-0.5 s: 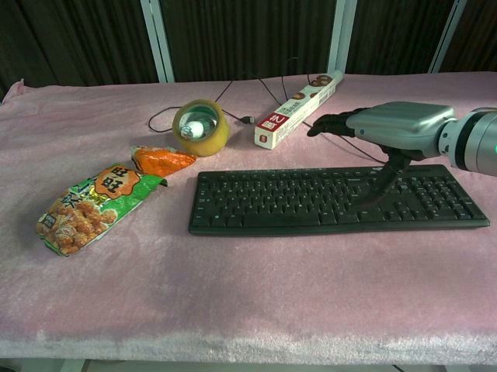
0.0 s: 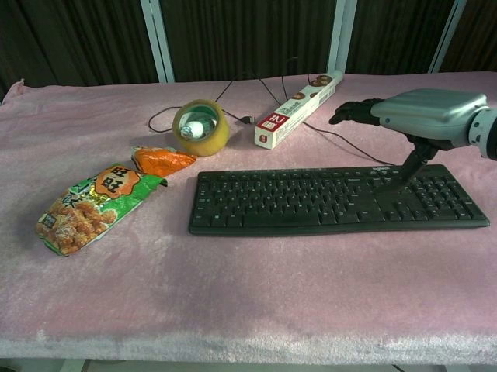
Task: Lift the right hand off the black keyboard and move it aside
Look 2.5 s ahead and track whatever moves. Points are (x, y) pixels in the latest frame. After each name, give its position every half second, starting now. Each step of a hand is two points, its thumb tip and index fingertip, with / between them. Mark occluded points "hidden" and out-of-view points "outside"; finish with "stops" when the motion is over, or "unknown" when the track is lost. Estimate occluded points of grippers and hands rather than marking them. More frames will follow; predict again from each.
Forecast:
five-fingered robot hand: (374, 192)/(331, 122) (416, 151)/(374, 139) (407, 169)/(375, 175) (395, 169)/(364, 177) (395, 170)/(362, 176) (398, 151)/(355, 144)

